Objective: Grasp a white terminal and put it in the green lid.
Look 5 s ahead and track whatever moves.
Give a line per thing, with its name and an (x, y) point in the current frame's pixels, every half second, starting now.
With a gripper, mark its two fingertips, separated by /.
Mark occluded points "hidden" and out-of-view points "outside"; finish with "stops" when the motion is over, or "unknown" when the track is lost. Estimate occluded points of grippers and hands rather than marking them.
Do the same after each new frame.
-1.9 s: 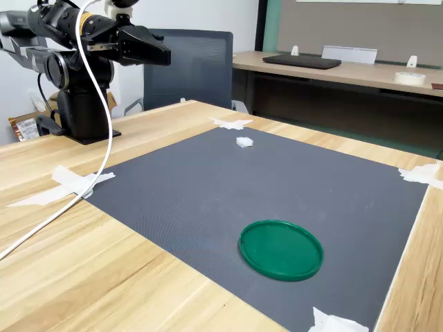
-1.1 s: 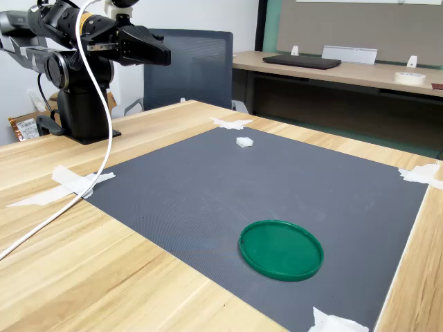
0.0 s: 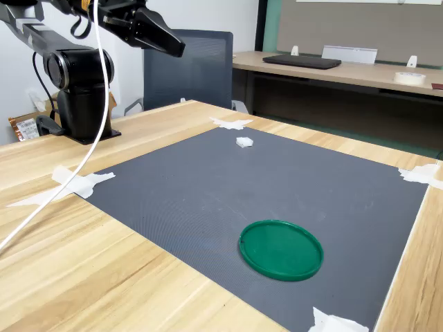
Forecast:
gripper: (182, 56)/(182, 56) (180, 72)/(180, 72) (182, 64)/(182, 64) (198, 48)/(199, 48) (198, 69)/(203, 74) (219, 59)/(228, 64) (231, 71)/(247, 75) (238, 84)/(261, 89) (230, 113)/(253, 119) (229, 120)/(251, 127) (232, 136)/(255, 144)

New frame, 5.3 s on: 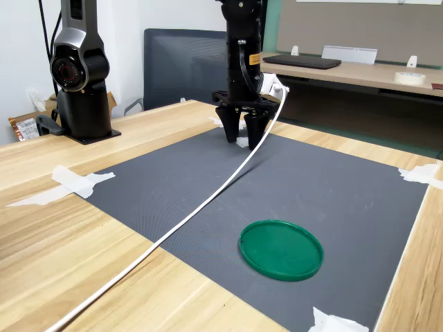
white terminal block: (244, 142) (247, 140) (250, 116) (245, 100) (244, 102) (257, 144) (277, 203) hidden hidden hidden hidden
gripper: (233, 140)/(256, 148) (241, 139)/(253, 144) (255, 112)/(266, 114) (233, 108)/(240, 110) (239, 97)/(241, 97) (247, 158)/(247, 169) (271, 202)/(269, 221) (286, 196)/(289, 213) (273, 215)/(277, 232) (271, 218)/(275, 237) (283, 218)/(284, 242)

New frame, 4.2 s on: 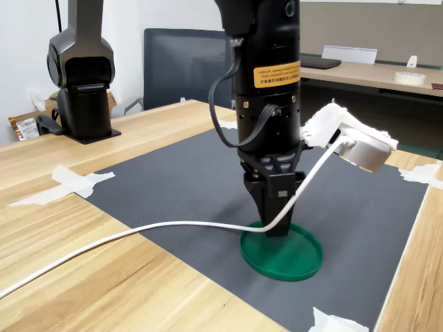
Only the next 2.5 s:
gripper: (271, 218)/(275, 235) (270, 220)/(274, 244) (299, 172)/(300, 186) outside outside outside

